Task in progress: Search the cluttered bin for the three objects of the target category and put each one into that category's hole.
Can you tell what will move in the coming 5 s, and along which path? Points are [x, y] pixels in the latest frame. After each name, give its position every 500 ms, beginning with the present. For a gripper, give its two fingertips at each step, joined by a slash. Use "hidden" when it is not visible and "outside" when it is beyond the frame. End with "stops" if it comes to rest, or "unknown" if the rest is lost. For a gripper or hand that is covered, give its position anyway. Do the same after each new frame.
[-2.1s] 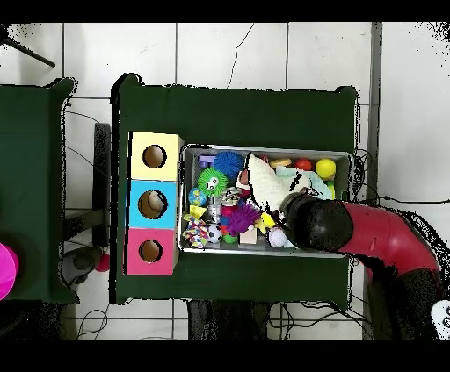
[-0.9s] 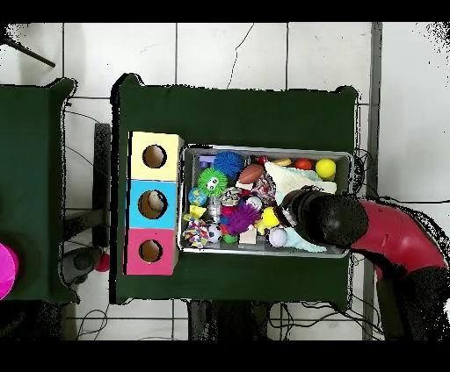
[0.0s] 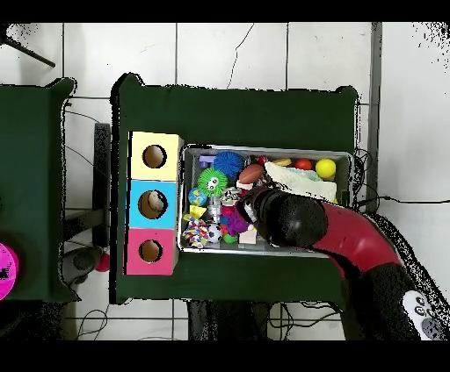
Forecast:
gripper: [246, 200]/[258, 190] [235, 193]/[248, 184] [229, 193]/[242, 185] [220, 201]/[233, 194] [205, 209]/[217, 203] [197, 216]/[210, 210] [199, 219]/[212, 213] [205, 219]/[217, 213] [211, 216]/[223, 209] [219, 213]/[231, 206] [223, 214]/[235, 208]

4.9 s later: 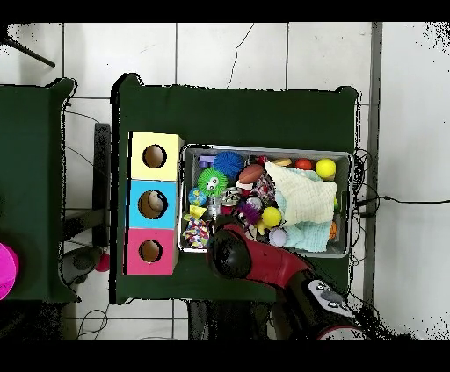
gripper: [223, 214]/[235, 208] [229, 216]/[240, 211] [224, 213]/[236, 208] [219, 215]/[231, 210] [219, 215]/[231, 210] [210, 216]/[222, 211] [200, 219]/[213, 214] [195, 220]/[207, 215] [193, 221]/[205, 216] [195, 221]/[207, 215] [197, 219]/[209, 213]

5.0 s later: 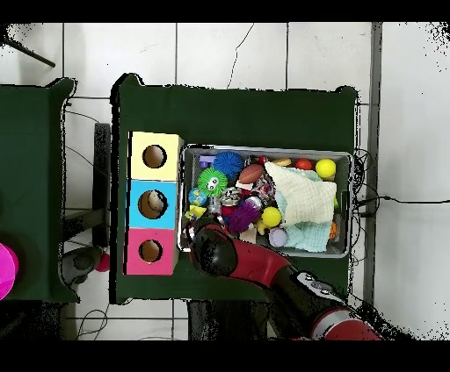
small silver bottle: [214, 209] [214, 209] [214, 209] [214, 209] [214, 209] [214, 209] [215, 209] [216, 210] [214, 210] [203, 207] [187, 210]
gripper: [197, 219]/[209, 213] [199, 218]/[211, 213] [201, 216]/[213, 211] [207, 210]/[219, 204] [212, 209]/[223, 204] [212, 209]/[224, 204] [214, 207]/[220, 204] [215, 211]/[222, 208] [217, 218]/[224, 214] [207, 210]/[215, 207] [188, 214]/[196, 211]

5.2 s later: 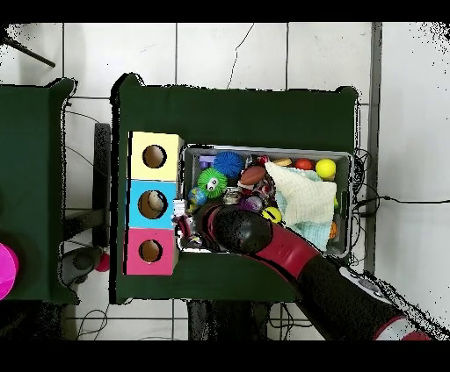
small silver bottle: [179, 213] [179, 214] [179, 214] [178, 213] [182, 206] [191, 192] [195, 182] stops
gripper: [179, 217]/[187, 214] [179, 217]/[186, 214] [179, 217]/[186, 213] [180, 217]/[187, 212] [185, 213]/[191, 208] [189, 197]/[197, 189] [191, 187]/[202, 177] [195, 177]/[205, 166] [212, 165]/[222, 154] [244, 162]/[254, 150] [269, 156]/[278, 144]

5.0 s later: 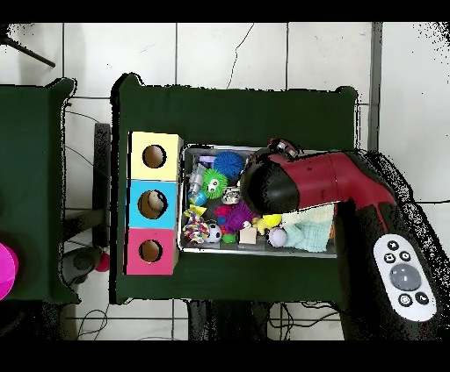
gripper: [269, 156]/[279, 144] [276, 153]/[283, 140] [272, 162]/[278, 148] [282, 175]/[289, 162] [318, 179]/[327, 167] [332, 185]/[342, 174] [313, 198]/[324, 188] [305, 204]/[316, 196] [305, 207]/[316, 198] [302, 199]/[312, 190] [304, 188]/[314, 180]

